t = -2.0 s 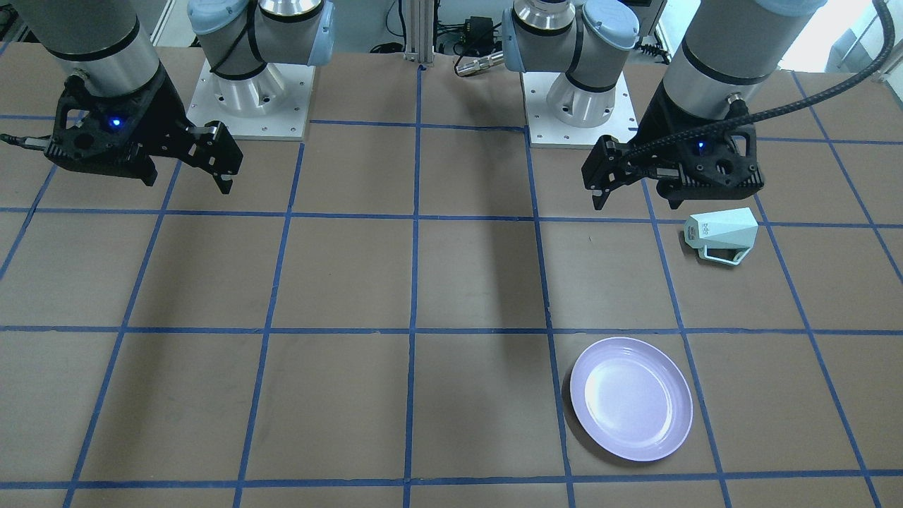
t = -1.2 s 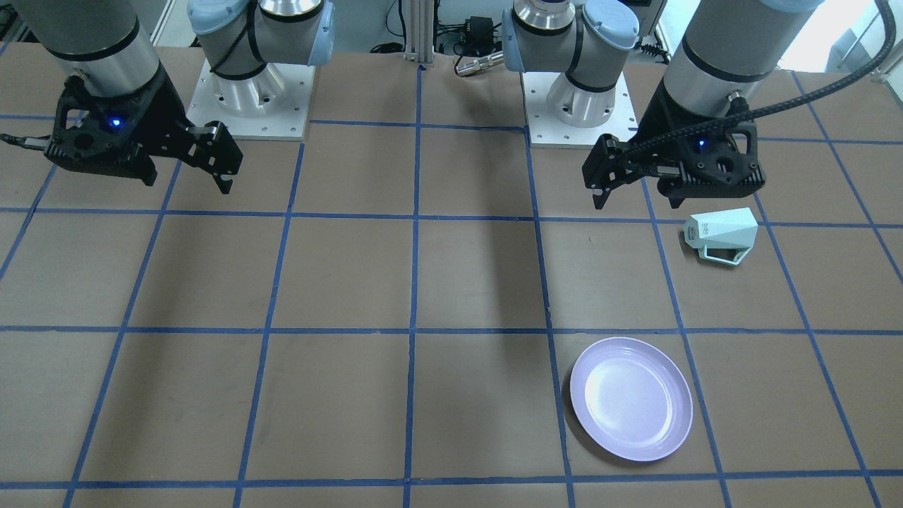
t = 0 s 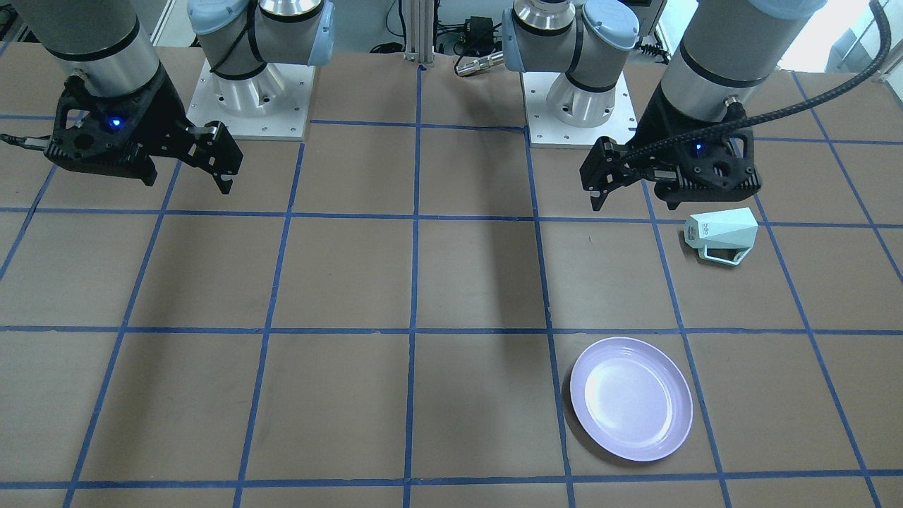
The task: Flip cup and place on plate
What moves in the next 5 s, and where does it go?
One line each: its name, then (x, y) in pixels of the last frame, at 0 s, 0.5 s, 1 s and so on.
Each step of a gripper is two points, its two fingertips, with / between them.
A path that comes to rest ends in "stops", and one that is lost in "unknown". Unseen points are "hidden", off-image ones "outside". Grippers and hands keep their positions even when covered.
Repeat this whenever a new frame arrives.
robot's left gripper: (668, 207)/(600, 209) (703, 212)/(638, 219) (768, 218)/(708, 227) (830, 210)/(780, 220) (851, 197)/(814, 203) (833, 211)/(806, 208) (805, 222)/(784, 217) (774, 232)/(758, 225) (750, 232)/(737, 226) (732, 234)/(722, 229) (723, 237)/(718, 235)

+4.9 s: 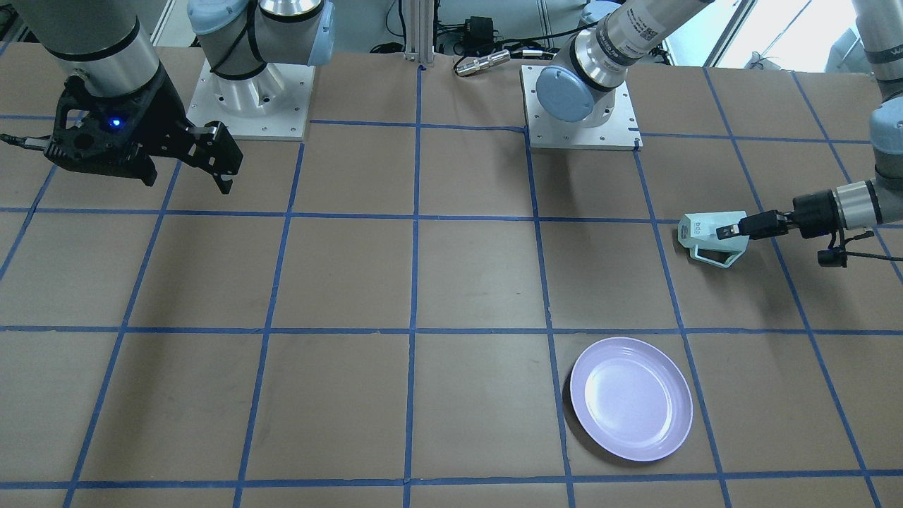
mint green faceted cup: (714, 236) (745, 240) (775, 244) (807, 263) (838, 282) (822, 299) (783, 315) (742, 339) (702, 367) (676, 379) (658, 383)
robot's left gripper: (725, 237)/(718, 233) (736, 238)/(734, 238) (776, 240)/(774, 241) (820, 242)/(817, 243) (840, 270)/(835, 270) (799, 294)/(793, 295) (745, 310)/(738, 312) (700, 330)/(694, 332) (674, 360)/(668, 362) (646, 382)/(639, 383) (636, 381)/(630, 382)

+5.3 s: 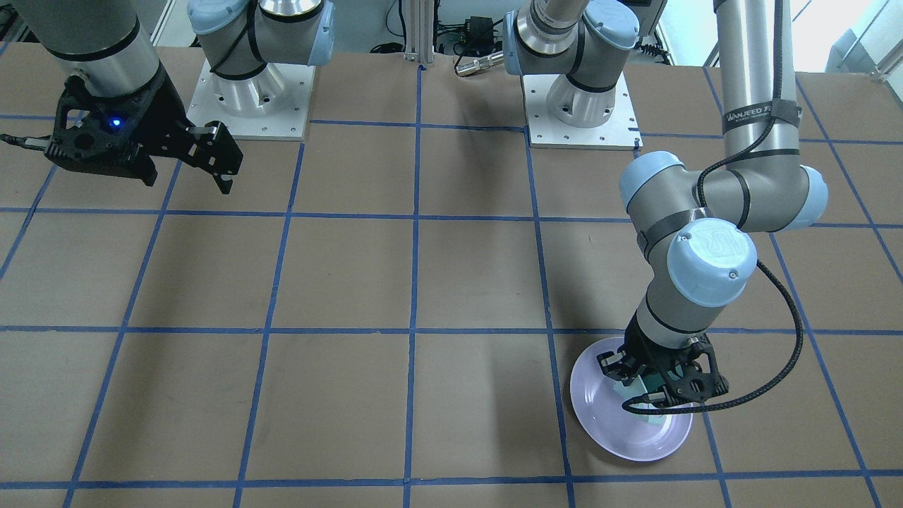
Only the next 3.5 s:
robot's left gripper: (632, 381)/(626, 382) (634, 389)/(623, 391) (657, 372)/(605, 382) (679, 338)/(618, 349) (690, 282)/(626, 293) (673, 259)/(610, 266) (667, 244)/(604, 251) (670, 238)/(607, 246)

